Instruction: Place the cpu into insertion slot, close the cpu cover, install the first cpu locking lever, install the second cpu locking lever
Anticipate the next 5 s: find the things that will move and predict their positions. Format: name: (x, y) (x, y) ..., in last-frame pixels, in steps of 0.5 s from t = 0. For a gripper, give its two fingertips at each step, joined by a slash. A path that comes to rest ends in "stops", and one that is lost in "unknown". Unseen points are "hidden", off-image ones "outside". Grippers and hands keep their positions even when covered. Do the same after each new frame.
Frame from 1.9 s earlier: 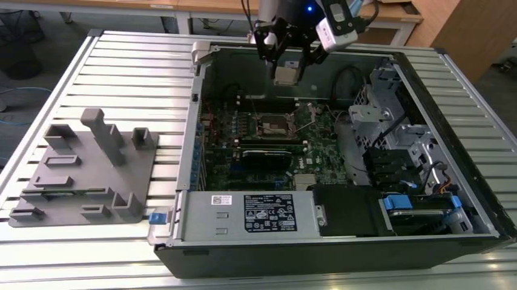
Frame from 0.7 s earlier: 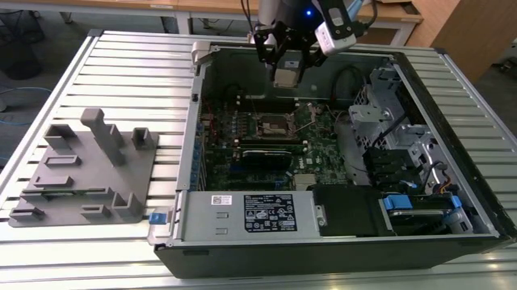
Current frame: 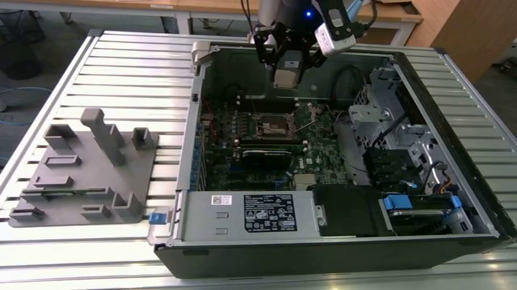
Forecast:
silver CPU chip: (285, 79) (285, 79) (285, 81) (285, 83) (284, 86) stops
gripper: (294, 91)/(272, 91) (294, 92)/(272, 91) (295, 93)/(273, 93) (294, 96)/(273, 96) (293, 98)/(272, 98) stops

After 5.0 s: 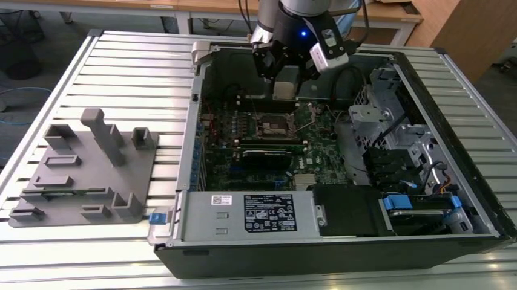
silver CPU chip: (284, 90) (283, 92) (282, 94) (282, 98) (281, 100) (280, 102) (280, 104) stops
gripper: (292, 101)/(272, 101) (292, 103)/(271, 103) (291, 105)/(271, 106) (290, 108)/(270, 108) (290, 110)/(270, 110) (290, 112)/(270, 112) (289, 114)/(270, 114) stops

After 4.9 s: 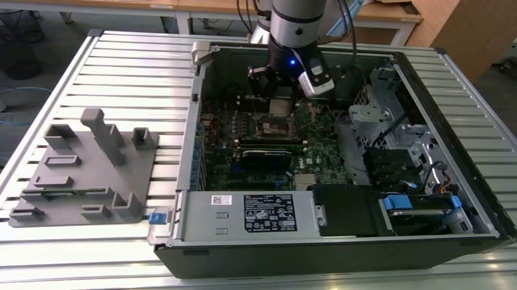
gripper: (289, 117)/(269, 117) (289, 117)/(269, 117) (289, 118)/(270, 117) (290, 119)/(270, 117) (290, 121)/(271, 117) (290, 122)/(272, 117) (291, 123)/(272, 117) (291, 125)/(273, 117) stops

